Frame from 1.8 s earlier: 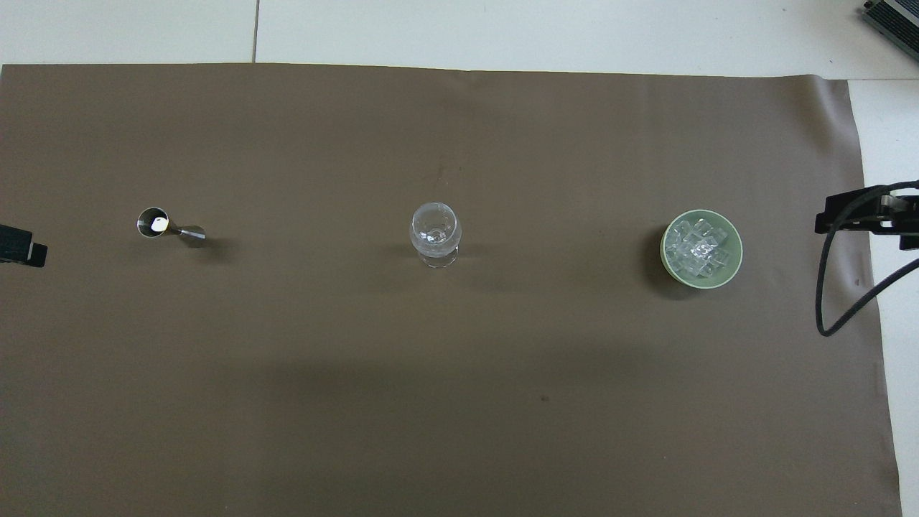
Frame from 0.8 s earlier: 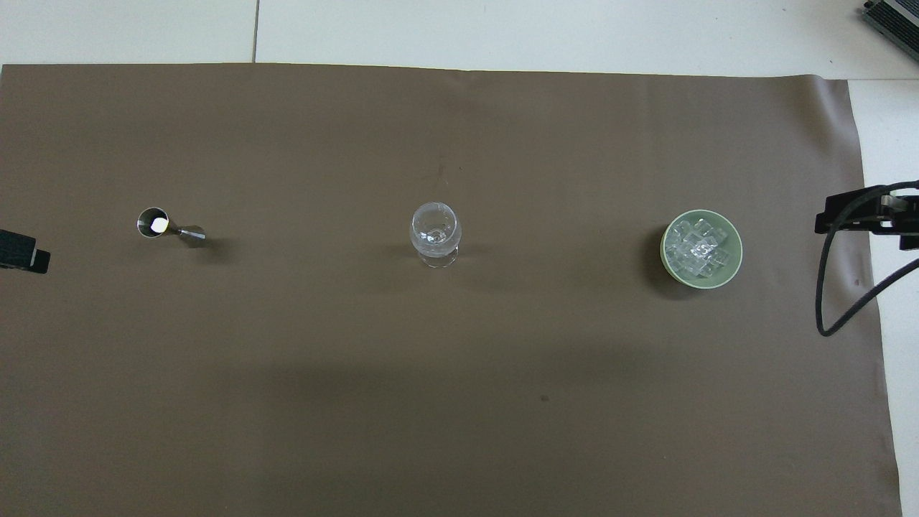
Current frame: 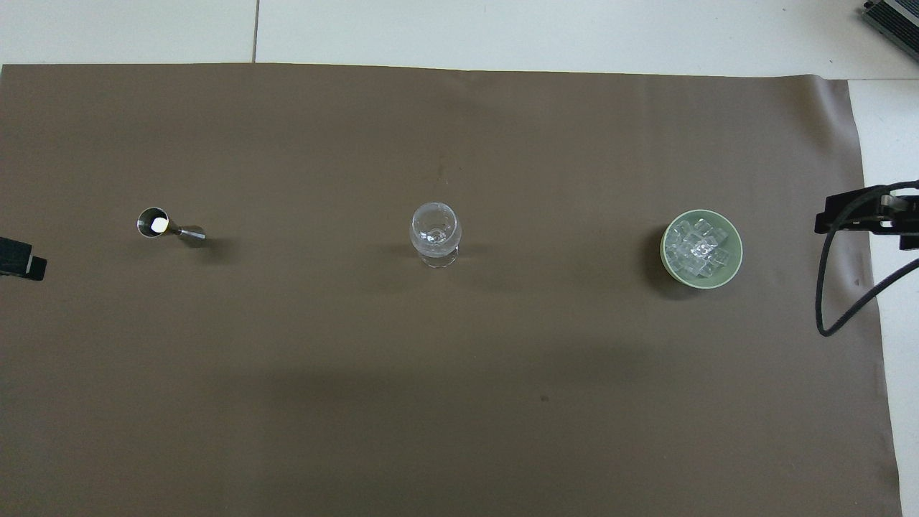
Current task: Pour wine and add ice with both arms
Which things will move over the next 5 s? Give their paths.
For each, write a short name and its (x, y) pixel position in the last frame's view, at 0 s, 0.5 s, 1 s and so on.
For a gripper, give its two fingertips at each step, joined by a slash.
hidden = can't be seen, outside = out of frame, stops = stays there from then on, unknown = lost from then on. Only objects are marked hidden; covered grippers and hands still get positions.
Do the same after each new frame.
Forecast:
robot's left gripper: (34, 269)/outside (32, 272)/outside (56, 275)/outside (63, 270)/outside (58, 253)/outside (57, 227)/outside (59, 228)/outside (69, 209)/outside (70, 170)/outside (82, 154)/(15, 165) (99, 151)/(43, 178)

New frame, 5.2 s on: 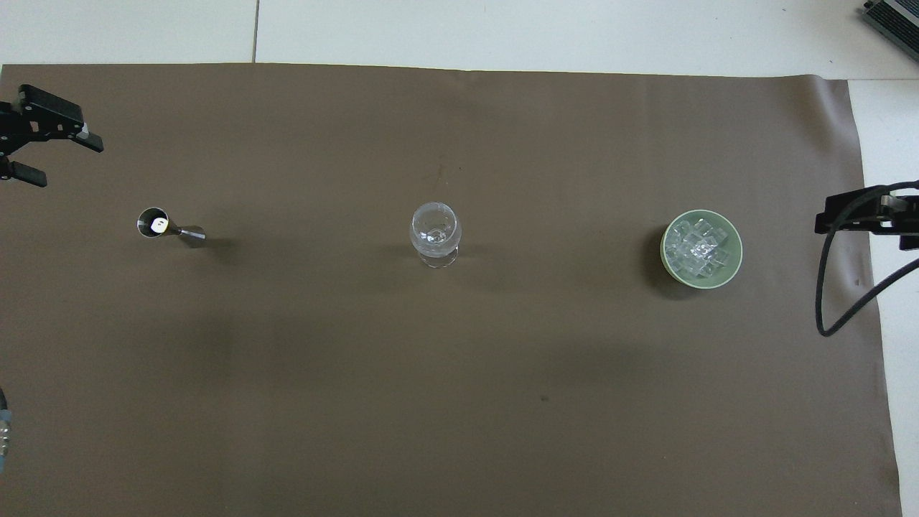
robot's left gripper: (96, 146)/(44, 178) (106, 143)/(69, 192) (107, 155)/(87, 213) (101, 171)/(96, 229) (117, 184)/(118, 239) (116, 198)/(123, 250) (150, 210)/(156, 259) (170, 216)/(178, 264) (171, 214)/(180, 263) (176, 215)/(186, 261) (183, 220)/(190, 246)

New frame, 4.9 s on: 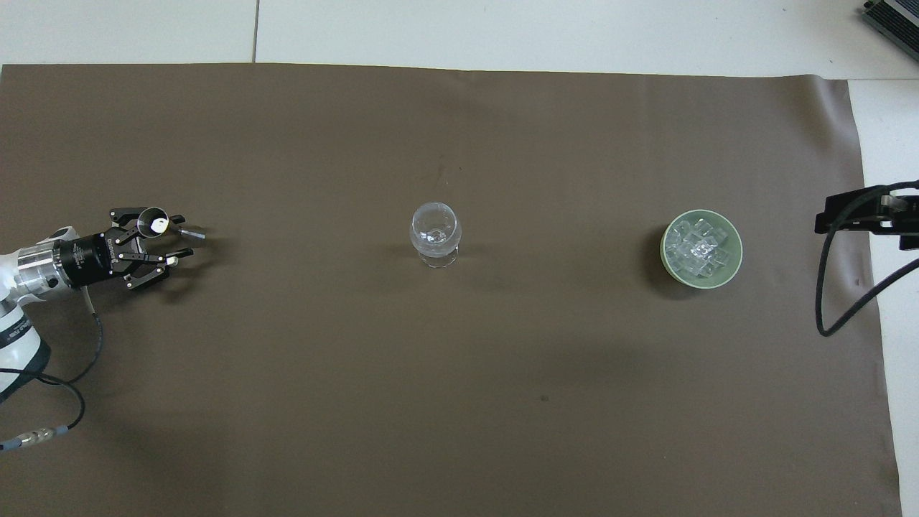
steel jigger: (171, 228) (174, 233) (170, 231) (167, 217) (196, 200) (238, 187) (290, 186) (343, 192) (367, 189) (397, 193) (400, 200)
robot's left gripper: (182, 219)/(190, 249) (185, 227)/(188, 238) (183, 226)/(186, 237) (178, 213)/(181, 224) (213, 195)/(215, 208) (255, 183)/(256, 197) (306, 181)/(307, 195) (352, 186)/(355, 200) (370, 183)/(373, 197) (392, 189)/(395, 203) (392, 190)/(394, 203)

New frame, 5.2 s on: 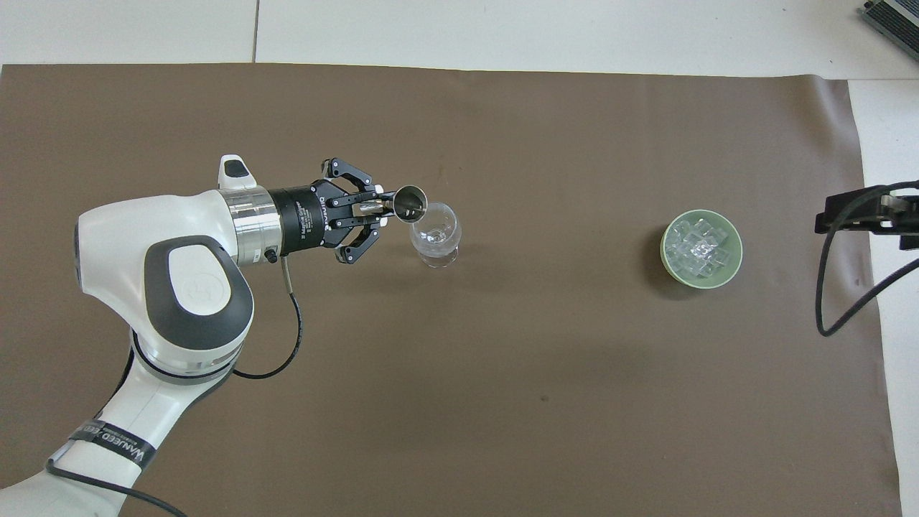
robot's left gripper: (395, 193)/(397, 207) (400, 188)/(401, 202) (398, 179)/(399, 193) (403, 184)/(403, 196) (395, 178)/(394, 190) (400, 181)/(398, 192) (392, 174)/(389, 185) (394, 176)/(390, 186) (398, 178)/(393, 187) (404, 179)/(398, 188) (406, 180)/(399, 188)

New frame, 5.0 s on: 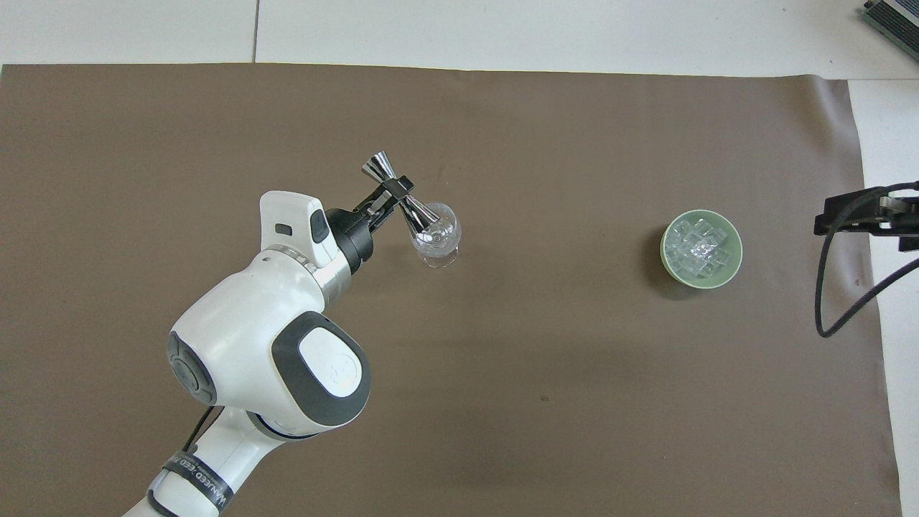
steel jigger: (402, 194) (404, 195) (403, 191) (390, 187) (357, 186) (295, 182) (232, 178) (166, 181) (139, 180) (135, 191) (164, 219)
robot's left gripper: (406, 180)/(399, 188) (409, 181)/(402, 188) (409, 176)/(403, 185) (395, 171)/(392, 182) (356, 164)/(357, 177) (286, 163)/(289, 177) (233, 162)/(238, 176) (177, 173)/(182, 186) (148, 170)/(154, 181) (142, 186)/(148, 195) (177, 219)/(182, 229)
robot's right gripper: (903, 240)/(823, 225) (886, 250)/(809, 237) (884, 246)/(807, 234) (850, 239)/(778, 229) (798, 225)/(734, 223) (756, 223)/(699, 227) (732, 239)/(680, 246) (727, 248)/(680, 254) (720, 250)/(687, 254) stops

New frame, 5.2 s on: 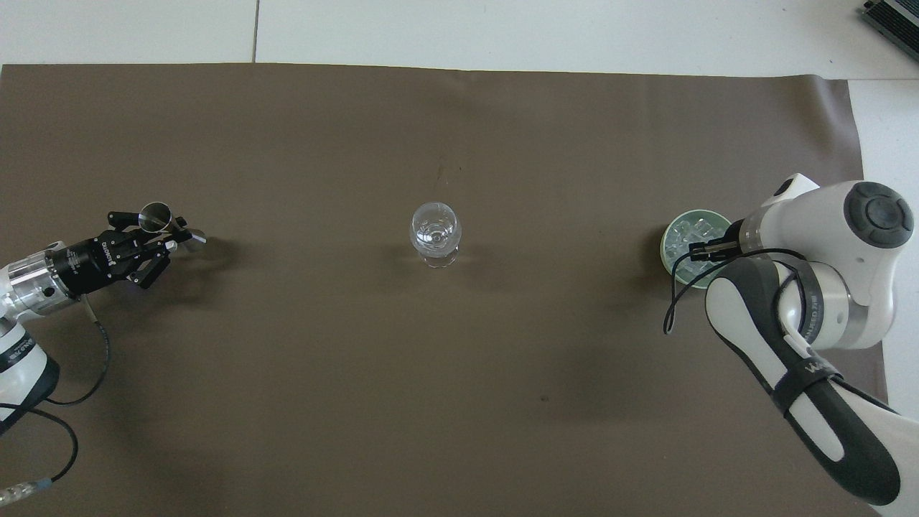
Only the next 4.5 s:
steel jigger: (172, 227) (191, 228) (202, 226) stops
clear ice cube: (698, 251) (698, 253) (706, 246) (705, 234) (678, 225) (640, 217) (558, 200) (460, 202) (428, 214) (425, 217)
robot's left gripper: (183, 221)/(187, 231) (202, 223)/(207, 233) (211, 219)/(215, 229) (215, 220)/(220, 230) (213, 219)/(220, 234) (196, 208)/(216, 248) (178, 213)/(198, 260) (154, 217)/(164, 271) (123, 209)/(119, 264) (104, 201)/(87, 256)
robot's right gripper: (715, 252)/(694, 254) (714, 252)/(695, 254) (726, 242)/(706, 244) (736, 228)/(715, 228) (694, 226)/(672, 224) (665, 215)/(641, 210) (580, 199)/(558, 190) (481, 202)/(461, 190) (449, 219)/(429, 208) (443, 213)/(424, 202)

